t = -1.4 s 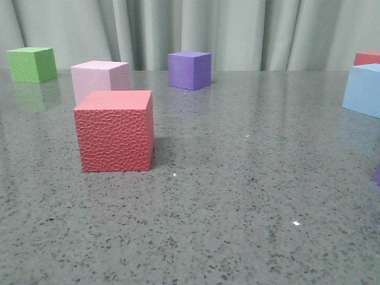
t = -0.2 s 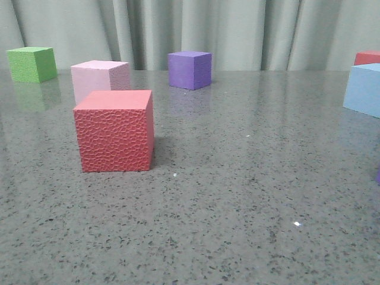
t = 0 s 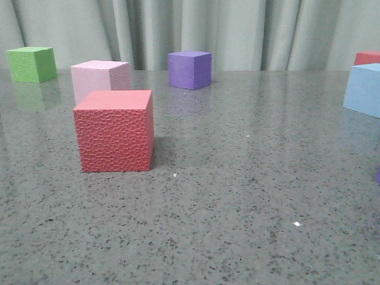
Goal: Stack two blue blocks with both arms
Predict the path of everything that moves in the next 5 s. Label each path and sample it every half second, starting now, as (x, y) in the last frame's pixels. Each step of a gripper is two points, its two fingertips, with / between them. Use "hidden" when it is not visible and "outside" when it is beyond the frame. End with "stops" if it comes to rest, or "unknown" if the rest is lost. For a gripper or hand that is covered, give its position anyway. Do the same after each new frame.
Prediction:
robot's right gripper: outside outside outside outside outside outside outside outside outside (367, 59)/outside (360, 88)/outside

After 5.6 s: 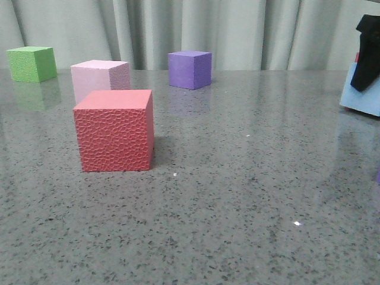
light blue block: (368, 88) (313, 46) (253, 61) (245, 72) (237, 83) (234, 89) stops
robot's right gripper: (361, 87)/outside (290, 45)/(319, 50) (230, 59)/(263, 65) (221, 79)/(254, 84) (216, 81)/(249, 88) (215, 81)/(248, 88) (209, 78)/(251, 88) (218, 43)/(261, 50) outside outside outside

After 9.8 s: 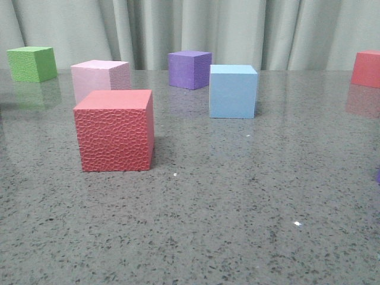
light blue block with chipped corner: hidden hidden (8, 8) (55, 3) (115, 4) (164, 11) (213, 17) (226, 18) (228, 18) (230, 20) (229, 23)

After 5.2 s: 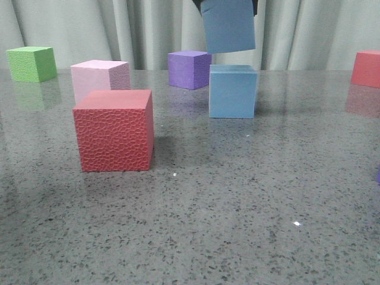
light blue block with chipped corner: (228, 24) (232, 37) (229, 40) (228, 40) (231, 40) (232, 40) (232, 40) (232, 40) (232, 41) (233, 45) (233, 46)
robot's left gripper: outside (211, 7)/(243, 4) (205, 7)/(237, 5) (206, 8)/(237, 5) (211, 7)/(243, 3) (211, 7)/(243, 3) (211, 8)/(242, 4) (210, 7)/(242, 4) (207, 8)/(246, 3) (207, 8)/(251, 2) outside

